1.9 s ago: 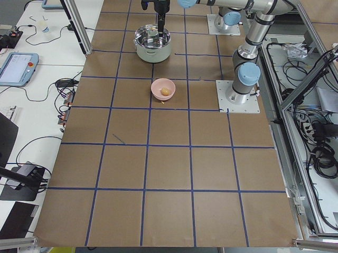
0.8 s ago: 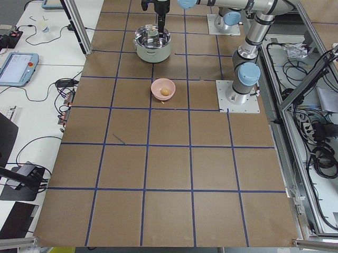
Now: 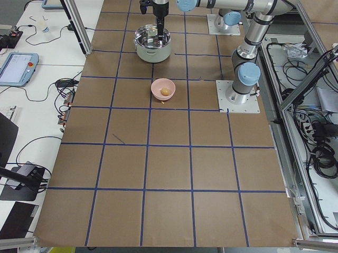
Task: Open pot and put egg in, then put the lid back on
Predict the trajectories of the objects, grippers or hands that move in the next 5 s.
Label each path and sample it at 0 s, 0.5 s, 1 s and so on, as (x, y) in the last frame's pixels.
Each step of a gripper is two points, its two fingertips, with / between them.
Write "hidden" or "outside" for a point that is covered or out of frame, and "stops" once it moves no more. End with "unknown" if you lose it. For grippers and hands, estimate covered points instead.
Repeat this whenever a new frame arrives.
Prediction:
glass pot lid: (153, 36) (153, 36) (153, 36) (153, 36) (153, 36) (153, 36) (153, 36) (152, 33) (152, 27) hidden hidden
robot's right gripper: outside outside (152, 7)/outside (147, 24)/(148, 16) (146, 30)/(148, 23) (149, 33)/(151, 26) (150, 34)/(152, 28) (150, 34)/(151, 30) (150, 24)/(151, 20) (155, 1)/outside outside

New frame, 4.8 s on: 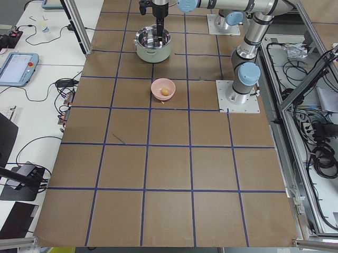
robot's left gripper: (160, 41)/(161, 31) (160, 41)/(161, 31) (160, 42)/(161, 31) (160, 46)/(161, 35) (160, 67)/(162, 56) (165, 84)/(168, 74) (167, 89)/(170, 79) (165, 93)/(168, 83) (164, 95)/(167, 85) stops

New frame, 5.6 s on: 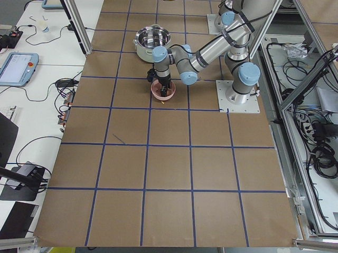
brown egg: (166, 92) (166, 92) (166, 92) (166, 92) (166, 92) (166, 92) (166, 92) (166, 92) (165, 92) (164, 92) (162, 86)

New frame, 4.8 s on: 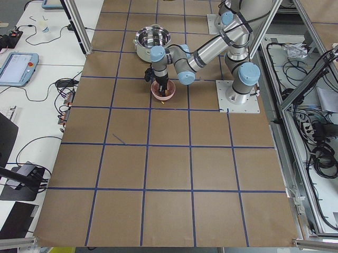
brown egg: (163, 92) (160, 77) (157, 61) (154, 47) (151, 36) (150, 39) (150, 42) (148, 42) (147, 41) stops
robot's left gripper: (164, 96)/(165, 90) (161, 90)/(163, 85) (157, 65)/(159, 60) (154, 40)/(155, 35) (151, 38)/(152, 34) (150, 35)/(152, 27) (161, 33)/(162, 23) (161, 37)/(161, 26) stops
robot's right gripper: outside outside outside outside outside outside outside (157, 2)/outside (153, 24)/(154, 20) (153, 29)/(154, 25) (151, 32)/(152, 28)

